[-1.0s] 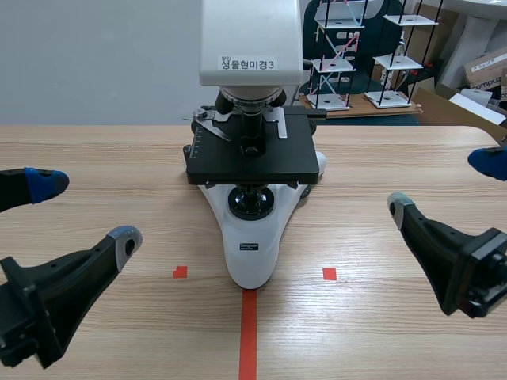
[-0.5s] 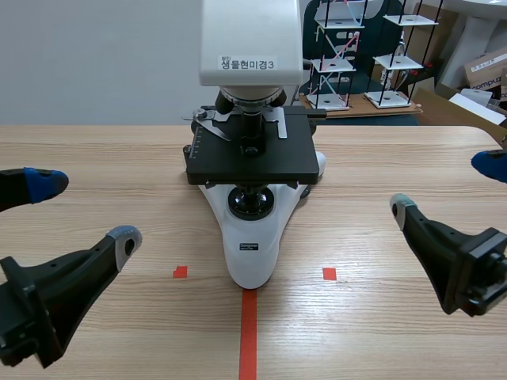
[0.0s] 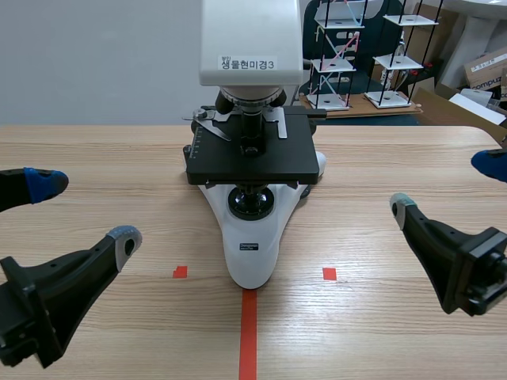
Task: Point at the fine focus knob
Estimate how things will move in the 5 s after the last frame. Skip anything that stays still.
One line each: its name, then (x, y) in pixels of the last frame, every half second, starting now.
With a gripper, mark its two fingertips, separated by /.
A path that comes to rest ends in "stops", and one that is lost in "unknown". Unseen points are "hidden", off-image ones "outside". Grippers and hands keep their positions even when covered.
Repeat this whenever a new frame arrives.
robot's right gripper: (413, 200)/(492, 163) (413, 200)/(492, 163) (414, 199)/(492, 163) (486, 178)/(496, 174) outside outside (471, 108)/(472, 108) (440, 99)/(440, 99) (421, 101)/(421, 100) (421, 102)/(421, 102) (413, 110)/(413, 110)

